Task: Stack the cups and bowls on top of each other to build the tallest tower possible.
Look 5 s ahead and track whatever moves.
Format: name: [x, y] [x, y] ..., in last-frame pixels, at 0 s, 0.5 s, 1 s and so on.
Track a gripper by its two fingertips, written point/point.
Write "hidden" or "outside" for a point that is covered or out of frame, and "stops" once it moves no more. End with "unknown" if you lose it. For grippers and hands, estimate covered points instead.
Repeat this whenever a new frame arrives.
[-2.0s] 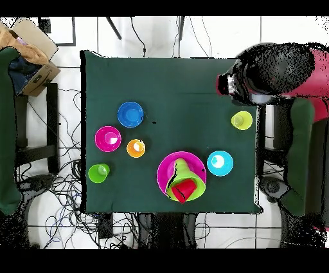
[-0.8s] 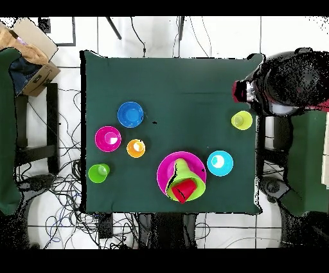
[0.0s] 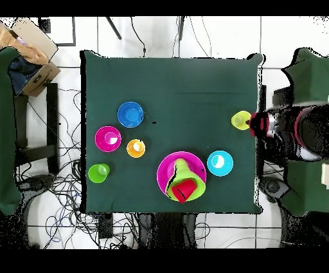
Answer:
black robot gripper: [247, 122]/[256, 123] [247, 134]/[257, 134] [235, 140]/[245, 141] [216, 136]/[225, 136] [202, 138]/[212, 139] [199, 139]/[208, 140] [197, 138]/[207, 139] [197, 135]/[206, 135] [205, 132]/[214, 133] [219, 132]/[228, 133] [235, 136]/[244, 136]

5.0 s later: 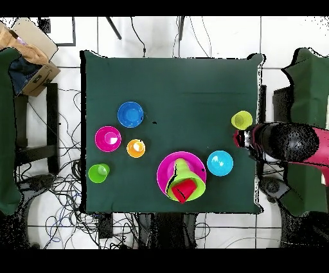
black robot gripper: [235, 136]/[244, 136] [248, 152]/[257, 152] [255, 169]/[264, 168] [252, 185]/[261, 184] [247, 196]/[256, 195] [236, 204]/[245, 204] [228, 212]/[238, 211] [229, 218]/[239, 218] [225, 232]/[236, 233] [241, 235]/[252, 236] [249, 228]/[259, 228]

